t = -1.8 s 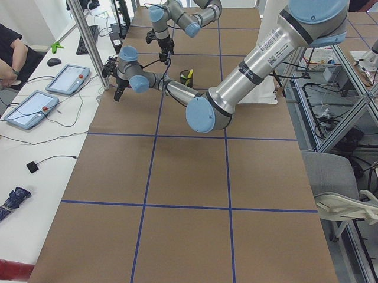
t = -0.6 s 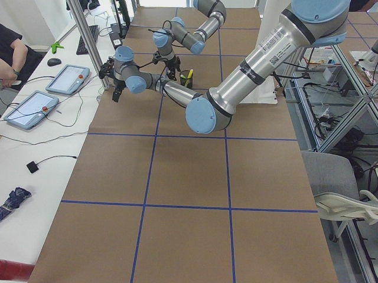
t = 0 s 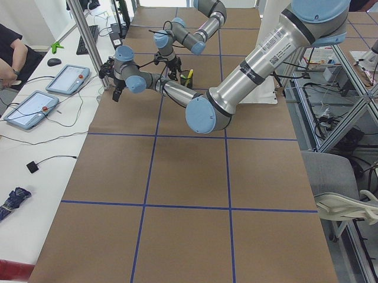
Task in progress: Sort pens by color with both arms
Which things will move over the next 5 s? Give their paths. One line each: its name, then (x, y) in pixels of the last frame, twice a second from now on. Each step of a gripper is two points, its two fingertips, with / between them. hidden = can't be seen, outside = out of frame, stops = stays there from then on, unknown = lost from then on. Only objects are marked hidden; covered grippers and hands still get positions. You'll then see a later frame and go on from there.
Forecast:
robot's right gripper: (177, 81)/(180, 73) (179, 80)/(183, 73) (180, 80)/(183, 73) (182, 80)/(184, 74) (182, 79)/(184, 75) (182, 79)/(184, 75) stops

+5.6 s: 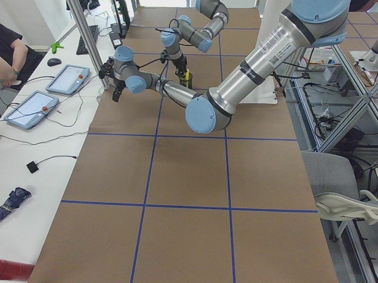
green highlighter pen: (185, 81) (185, 81) (184, 81) (184, 81) (182, 74) (169, 67) (155, 62) (146, 58) hidden hidden hidden
robot's left gripper: (116, 101)/(122, 89) (116, 101)/(122, 90) (116, 101)/(122, 90) (116, 101)/(122, 90) (116, 101)/(122, 90) (116, 101)/(122, 89) (116, 101)/(122, 90) (116, 103)/(122, 91) (116, 104)/(122, 92) (117, 107)/(122, 96) (117, 109)/(122, 97)
robot's right gripper: (184, 77)/(186, 72) (184, 78)/(186, 72) (184, 77)/(185, 73) (184, 76)/(184, 74) (181, 69)/(182, 67) (175, 51)/(176, 50) (160, 48)/(161, 47) (145, 61)/(146, 59) (136, 72)/(137, 70) (138, 80)/(139, 78) (141, 83)/(142, 80)

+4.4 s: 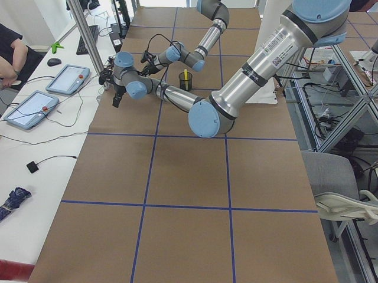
robot's left gripper: (117, 107)/(122, 95) (117, 109)/(122, 97) (117, 109)/(122, 97) (120, 102)/(125, 90) (133, 79)/(136, 69) (156, 67)/(158, 59) (176, 64)/(177, 58) (188, 68)/(189, 64) (188, 71)/(189, 67) (186, 72)/(187, 69) (186, 73)/(186, 70)
robot's right gripper: (138, 78)/(138, 76) (141, 83)/(141, 81) (139, 84)/(140, 76) (133, 66)/(134, 60) (140, 43)/(142, 39) (146, 36)/(149, 32) (149, 36)/(152, 32) (150, 37)/(153, 32) stops

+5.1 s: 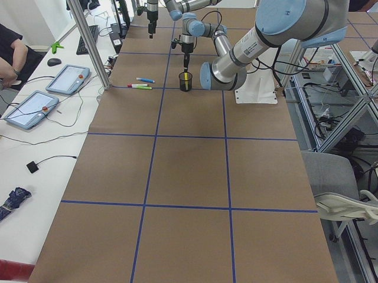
yellow highlighter pen: (187, 80) (186, 80) (186, 78) (185, 74) (184, 69) (173, 63) (154, 60) (134, 65) (122, 78) (121, 84) (128, 84)
robot's left gripper: (185, 73)/(186, 71) (185, 73)/(186, 71) (183, 73)/(183, 72) (181, 69)/(181, 68) (183, 62)/(183, 61) (175, 54)/(175, 52) (155, 52)/(155, 50) (133, 57)/(133, 55) (121, 74)/(121, 71) (126, 84)/(126, 81) (133, 81)/(133, 79)
robot's right gripper: (151, 39)/(154, 34) (151, 38)/(154, 34) (151, 38)/(154, 34) (150, 38)/(153, 33) (150, 37)/(153, 33) (150, 37)/(153, 32) (150, 37)/(153, 32) (150, 35)/(152, 31) (154, 35)/(157, 30) (154, 28)/(156, 23) (154, 26)/(155, 20)

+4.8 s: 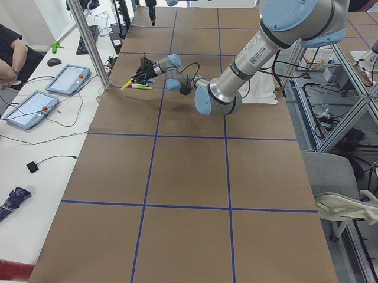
yellow highlighter pen: (128, 84) (128, 84) (131, 87) (135, 92) stops
robot's left gripper: (132, 82)/(132, 79) (133, 83)/(133, 81) (133, 83)/(133, 78) (133, 90)/(135, 80) (126, 90)/(130, 81) (132, 96)/(138, 88) (152, 95)/(158, 87) (156, 107)/(162, 97) (143, 134)/(150, 122) (130, 175)/(139, 158) (135, 198)/(144, 178)
robot's right gripper: (154, 26)/(155, 20) (154, 25)/(154, 19) (154, 25)/(154, 19) (153, 22)/(154, 17) (154, 18)/(155, 12) (154, 17)/(155, 11) (155, 17)/(156, 11) (156, 16)/(157, 11) (160, 15)/(162, 9) (168, 9)/(169, 4) (178, 8)/(179, 4)

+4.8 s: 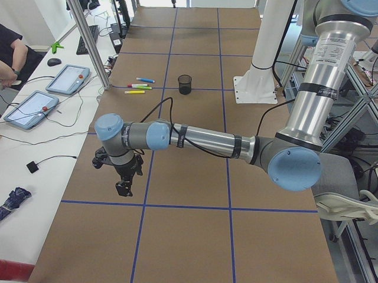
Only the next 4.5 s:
robot's left gripper: (130, 194)/(140, 175) (138, 198)/(146, 177) (147, 203)/(153, 182) (163, 210)/(168, 189) stops
robot's right gripper: (175, 9)/(176, 4) (184, 7)/(185, 3) (191, 7)/(193, 2) (190, 6)/(191, 2) (189, 6)/(190, 2) (188, 7)/(189, 2) stops

